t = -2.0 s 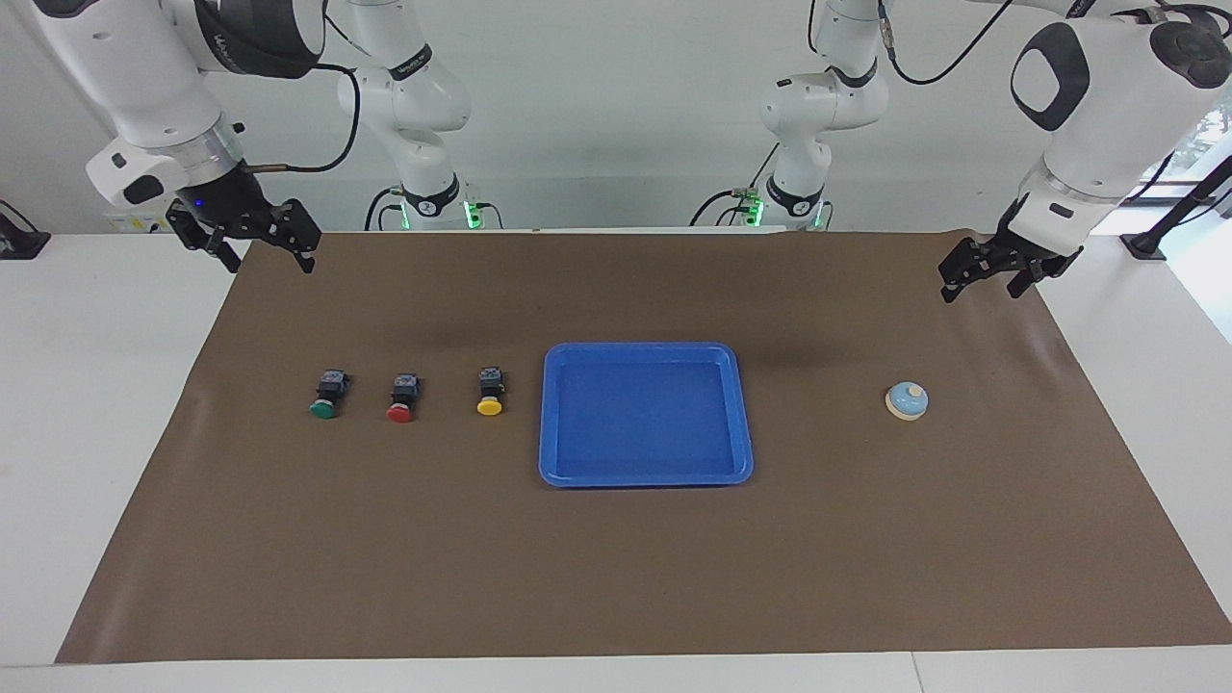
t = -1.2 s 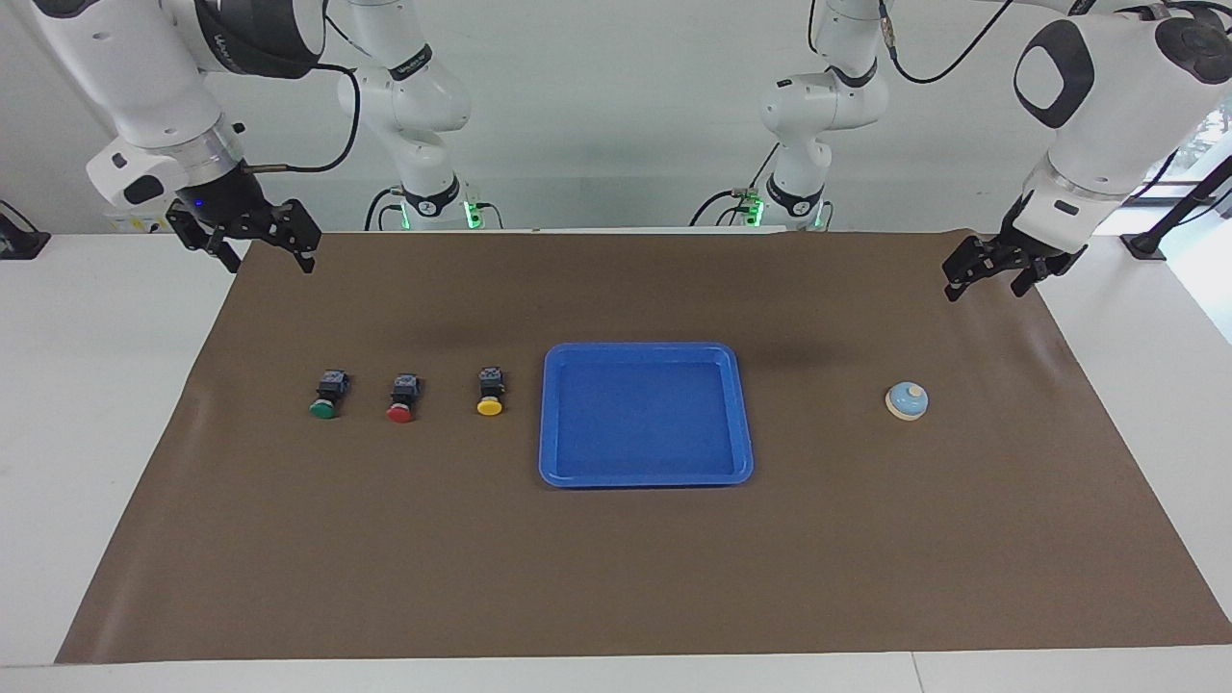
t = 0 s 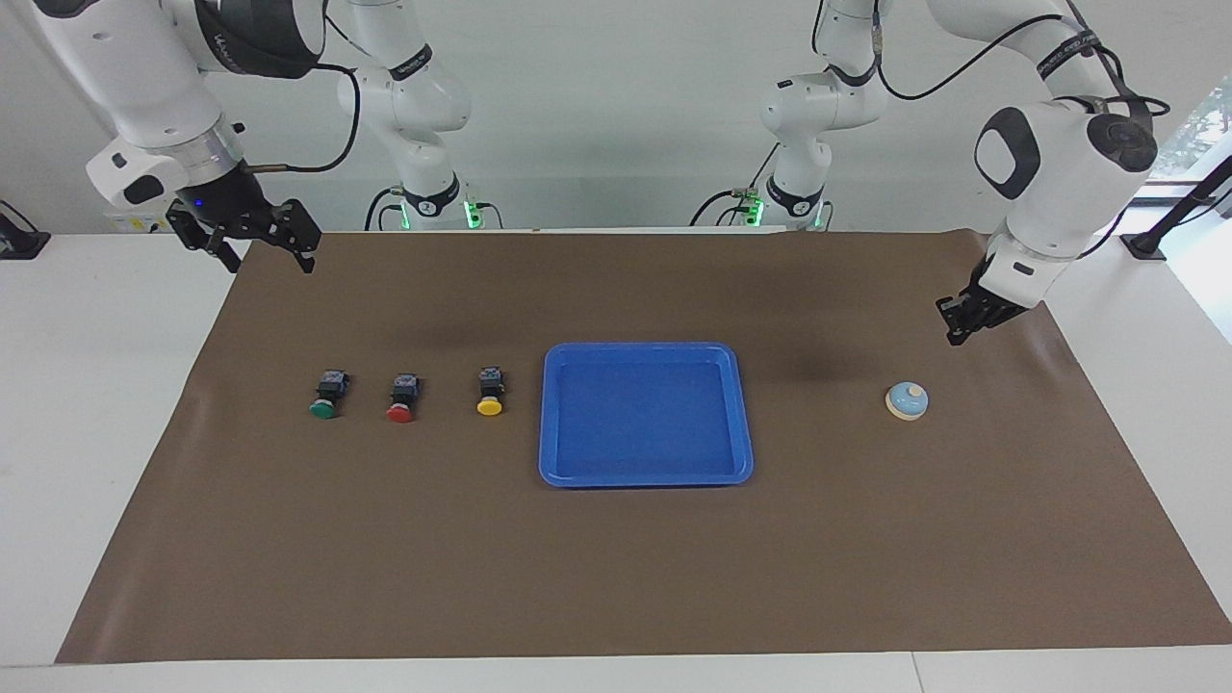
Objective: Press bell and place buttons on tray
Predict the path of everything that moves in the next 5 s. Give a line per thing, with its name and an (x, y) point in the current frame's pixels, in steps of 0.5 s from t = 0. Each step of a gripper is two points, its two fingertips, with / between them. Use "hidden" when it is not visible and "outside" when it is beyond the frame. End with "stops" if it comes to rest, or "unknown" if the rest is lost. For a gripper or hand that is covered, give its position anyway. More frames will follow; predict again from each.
robot's left gripper: (955, 342)/(955, 342) (939, 362)/(940, 362) (930, 377)/(931, 377) (930, 382)/(930, 382) (928, 383)/(928, 383) (923, 386)/(923, 386) (941, 367)/(941, 367) (937, 344)/(967, 340) (932, 307)/(986, 299) (920, 297)/(975, 292) (928, 287)/(984, 281)
robot's right gripper: (237, 266)/(306, 267) (237, 266)/(306, 267) (237, 266)/(306, 267) (237, 266)/(306, 267) (237, 266)/(306, 267) (237, 266)/(306, 267) (237, 266)/(306, 267) (224, 262)/(292, 265) (248, 322)/(310, 325) (291, 361)/(344, 363) (300, 370)/(349, 372)

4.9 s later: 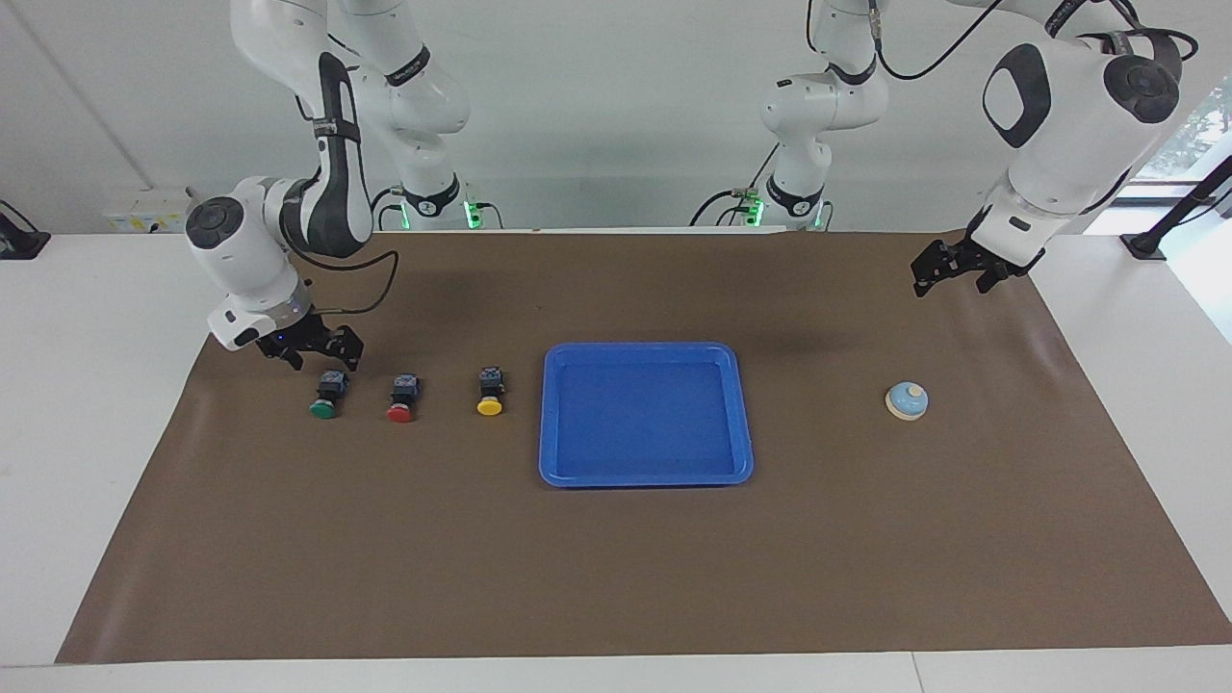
green push button: (329, 393) (328, 393) (321, 391) (345, 389) (556, 367) (577, 384) (568, 395) stops
robot's right gripper: (299, 368)/(350, 369) (312, 375)/(344, 377) (312, 370)/(334, 370) (428, 360)/(452, 361) (549, 346)/(571, 346) (566, 366)/(587, 367) (557, 378)/(578, 379) (545, 375)/(589, 377) (454, 379)/(508, 382) (383, 379)/(434, 380) (377, 380)/(427, 382)

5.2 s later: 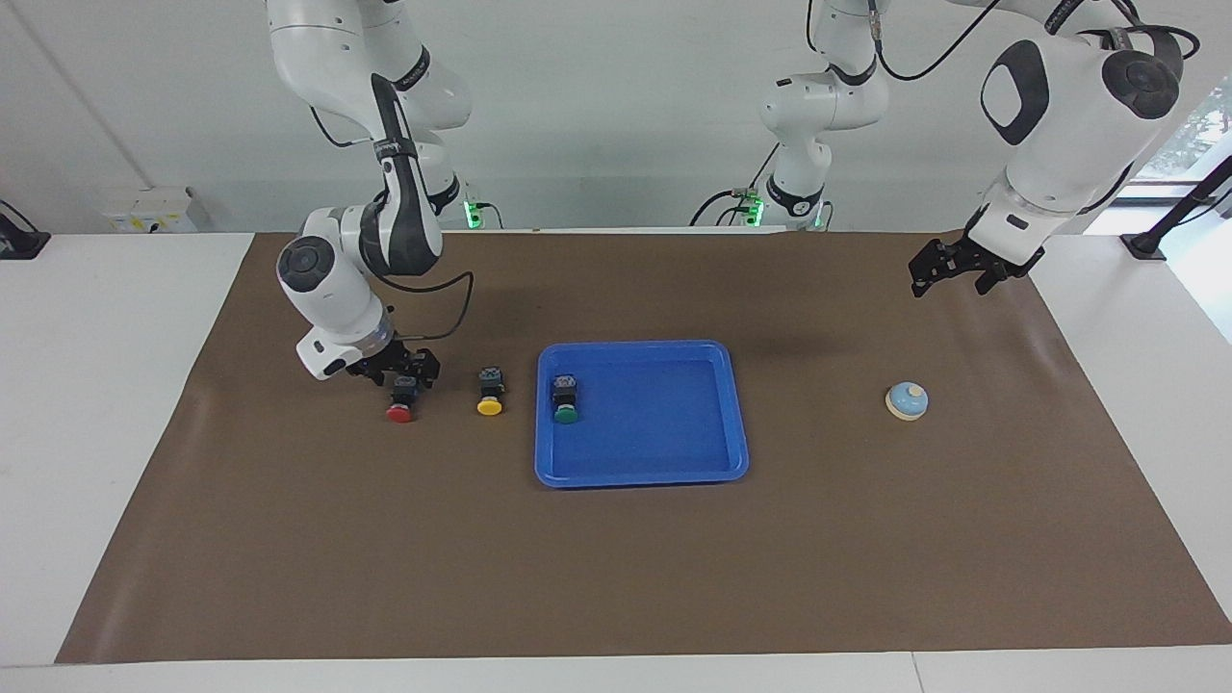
red push button: (402, 397) (407, 398) (464, 392) (610, 387) (619, 401) (625, 392) stops
robot's right gripper: (381, 382)/(427, 384) (395, 386)/(417, 387) (457, 378)/(481, 377) (604, 375)/(628, 374) (607, 391)/(630, 391) (613, 381)/(634, 380) (605, 376)/(642, 374) (514, 375)/(569, 371) (452, 379)/(504, 374) (446, 384)/(497, 376) (460, 384)/(511, 374)

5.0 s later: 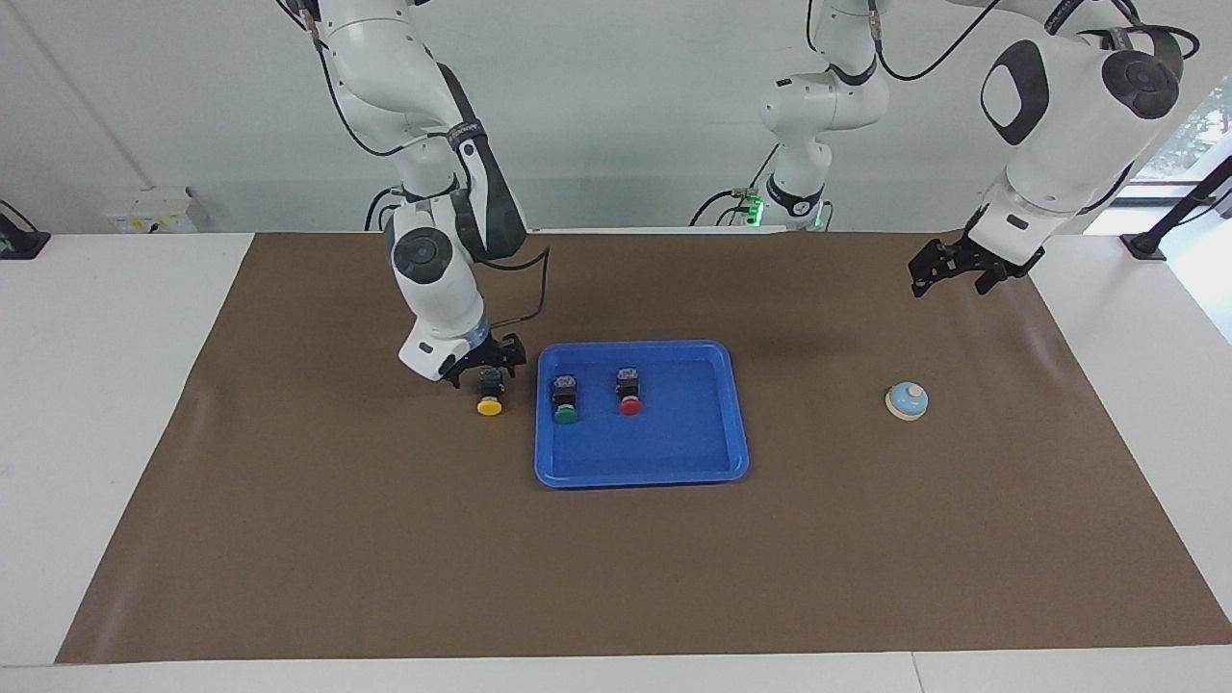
yellow push button: (491, 391) (495, 391) (502, 390) (540, 381) (635, 373) (682, 377) (692, 382) stops
robot's right gripper: (460, 384)/(511, 375) (476, 384)/(521, 377) (492, 382)/(514, 379) (509, 372)/(533, 370) (639, 367)/(663, 364) (677, 361)/(699, 357) (684, 380)/(705, 378) (662, 382)/(706, 378) (583, 366)/(642, 360) (417, 322)/(486, 316) (285, 270)/(358, 269)

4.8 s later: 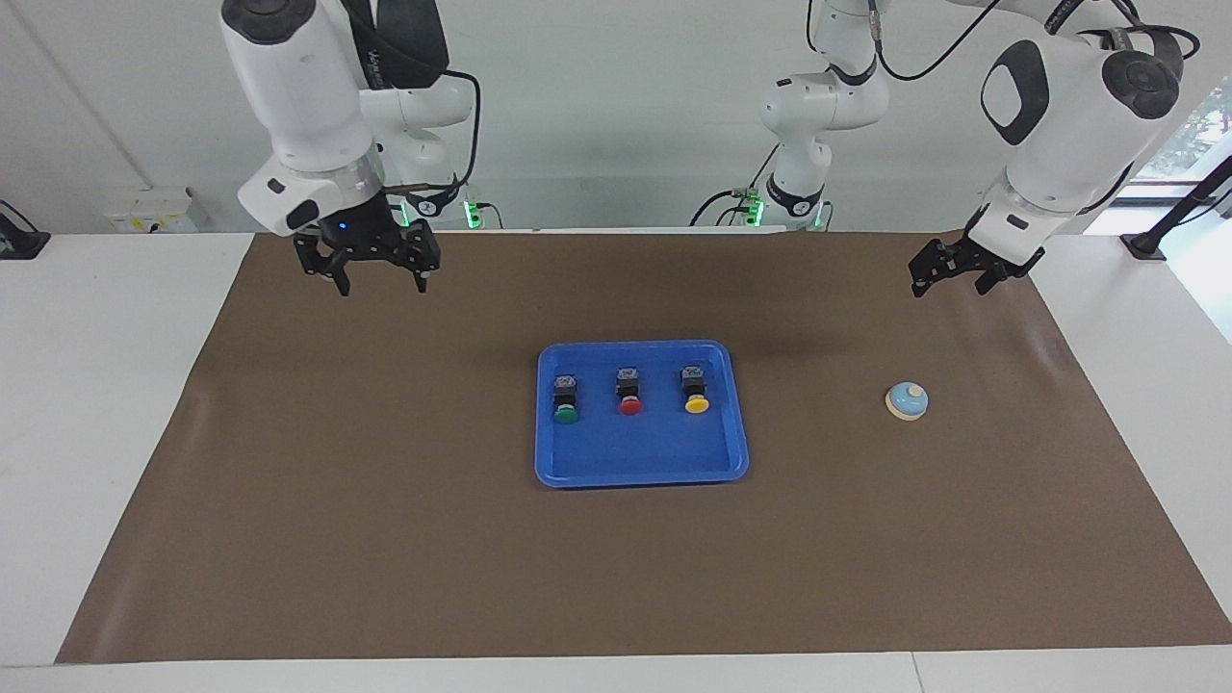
robot's left gripper: (926, 288)/(983, 283) (926, 288)/(983, 283) (926, 288)/(983, 283) (926, 288)/(983, 282) (945, 308)/(974, 303) (956, 325)/(956, 325) (939, 360)/(939, 360) (930, 378)/(930, 378) (924, 389)/(924, 389) (924, 384)/(924, 384) (937, 358)/(953, 355)
robot's right gripper: (346, 289)/(417, 286) (248, 257)/(321, 259) (244, 253)/(315, 257) (256, 250)/(326, 252) stops

